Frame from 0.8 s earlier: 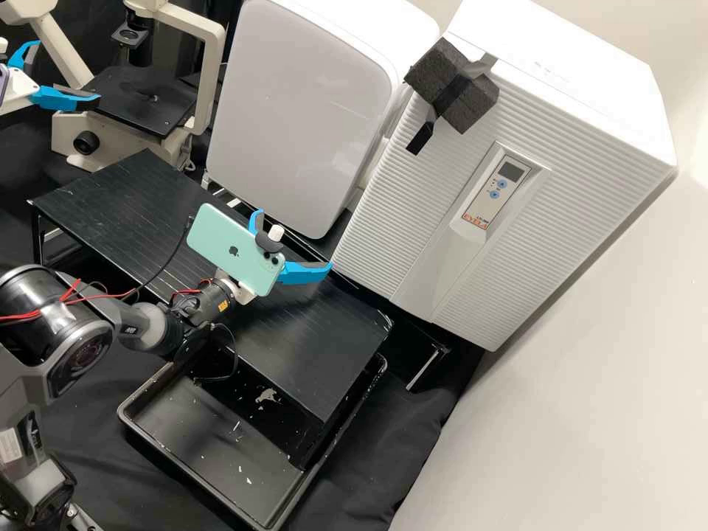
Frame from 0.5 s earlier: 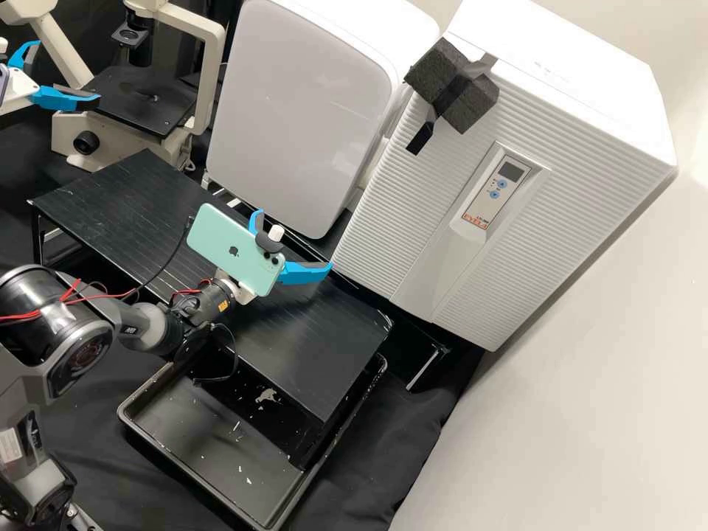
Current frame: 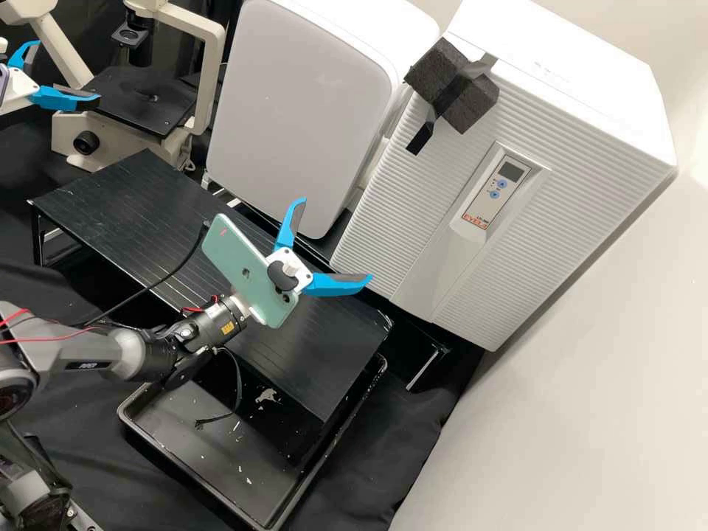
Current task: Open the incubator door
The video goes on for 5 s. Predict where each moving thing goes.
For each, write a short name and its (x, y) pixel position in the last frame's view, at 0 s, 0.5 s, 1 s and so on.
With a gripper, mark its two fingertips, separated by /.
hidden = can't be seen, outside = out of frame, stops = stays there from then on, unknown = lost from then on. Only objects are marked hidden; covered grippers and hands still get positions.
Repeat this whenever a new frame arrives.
right gripper: (304, 199)/(372, 277) (324, 146)/(397, 223) (343, 144)/(405, 225) (362, 142)/(413, 226) (378, 142)/(420, 227) (381, 147)/(422, 230) (383, 150)/(424, 224) (384, 148)/(421, 207) (384, 148)/(416, 192) (383, 149)/(412, 185) (381, 157)/(408, 190)

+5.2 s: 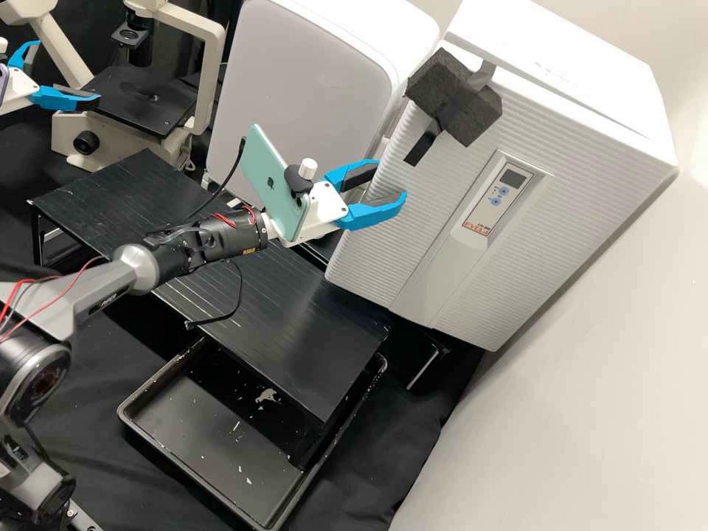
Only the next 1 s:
white ribbed incubator door: (485, 211) (488, 232) (508, 273)
right gripper: (379, 162)/(406, 192) (382, 214)/(398, 253) (388, 249)/(403, 315)

